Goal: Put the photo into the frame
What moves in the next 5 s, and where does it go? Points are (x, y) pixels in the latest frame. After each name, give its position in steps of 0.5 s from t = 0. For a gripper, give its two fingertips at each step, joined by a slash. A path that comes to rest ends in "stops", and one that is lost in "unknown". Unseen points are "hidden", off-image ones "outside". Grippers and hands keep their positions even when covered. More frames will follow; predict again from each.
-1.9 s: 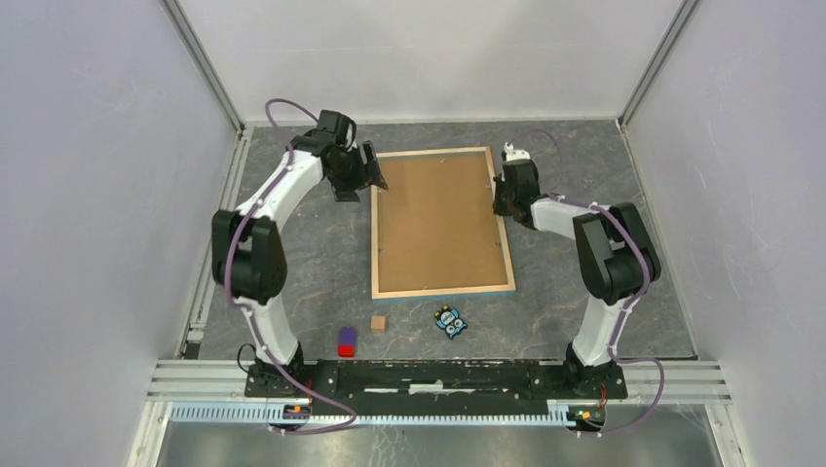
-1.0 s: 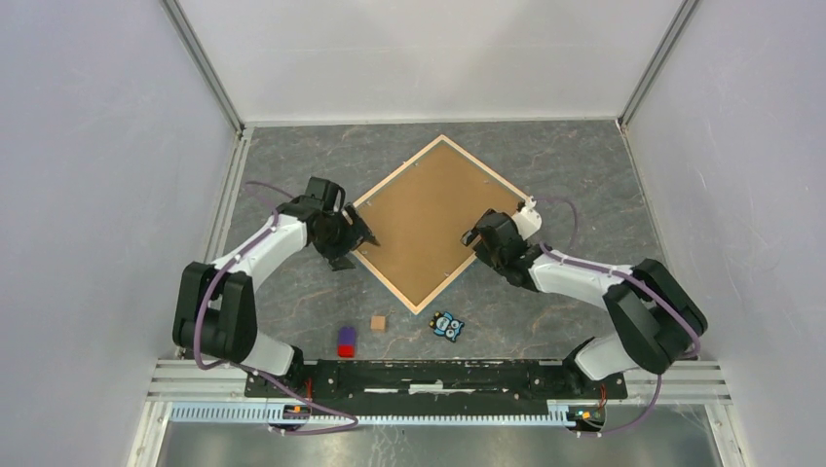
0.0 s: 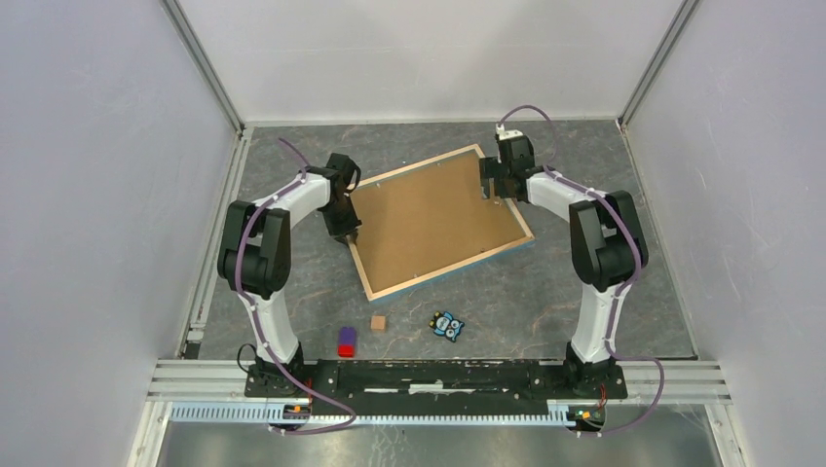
blue picture frame with brown backing and balloon photo: (430, 219) (430, 219) (430, 219) (429, 219) (428, 220) (427, 220) (421, 236) (413, 253) (413, 253) (409, 229) (409, 214)
small wooden cube: (378, 324) (378, 324) (378, 324) (378, 324) (378, 324) (378, 324) (390, 347) (404, 373) stops
robot's left gripper: (350, 244)/(352, 243) (348, 243)/(350, 243) (348, 243)/(350, 243) (349, 243)/(350, 243) (331, 235)/(358, 228) (399, 244)/(432, 256) (434, 259)/(460, 284) (447, 252)/(470, 280) (454, 251)/(474, 280) (449, 229)/(475, 258) (440, 237)/(462, 263)
robot's right gripper: (489, 191)/(519, 188) (495, 204)/(517, 200) (499, 200)/(510, 198) (501, 199)/(509, 197) (507, 206)/(532, 204) (515, 240)/(533, 249) (518, 245)/(518, 245) (517, 246)/(517, 246) (518, 248)/(518, 248) (510, 234)/(510, 234) (506, 229)/(506, 229)

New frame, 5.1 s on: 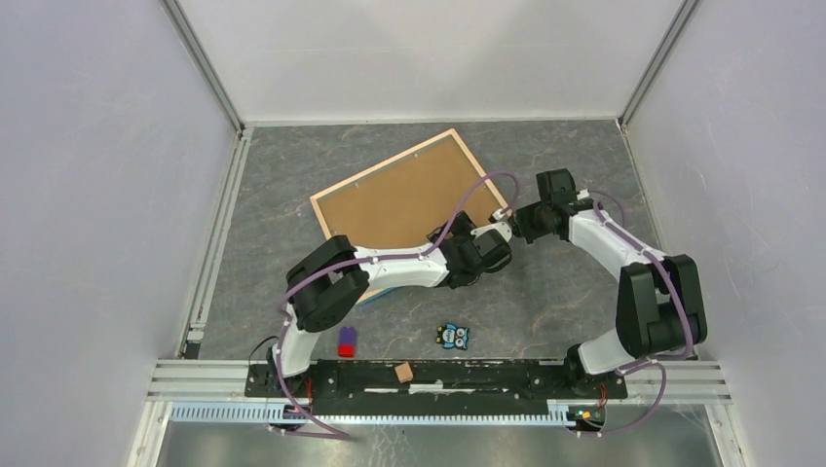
blue picture frame with brown backing and balloon photo: (409, 212) (407, 201) (407, 201) (407, 201) (407, 201) (406, 200) (402, 190) (425, 198) (482, 203) (538, 196) (581, 202)
robot's left gripper: (437, 230)/(458, 253) (443, 224)/(449, 231) (422, 219)/(452, 241) (419, 230)/(450, 248) (424, 237)/(453, 256) (432, 227)/(453, 248) (429, 225)/(433, 230) (450, 166)/(458, 172) (463, 143)/(471, 142) (494, 169)/(499, 164) (522, 198)/(532, 182)
robot's right gripper: (507, 226)/(507, 226) (515, 184)/(523, 207) (506, 190)/(519, 210) (489, 214)/(500, 228) (493, 226)/(493, 226) (492, 221)/(492, 221) (486, 185)/(500, 209) (591, 92)/(632, 112) (608, 111)/(654, 130) (593, 123)/(639, 137) (581, 139)/(629, 145)

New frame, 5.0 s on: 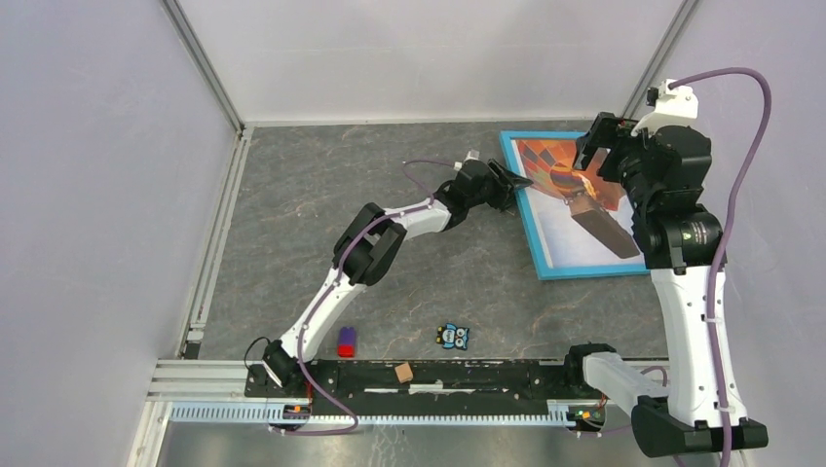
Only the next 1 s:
robot's left gripper: (523, 196)/(532, 182) (445, 195)/(474, 184) (313, 188)/(339, 197)
robot's right gripper: (581, 138)/(629, 145) (571, 168)/(618, 164) (574, 184)/(623, 176)

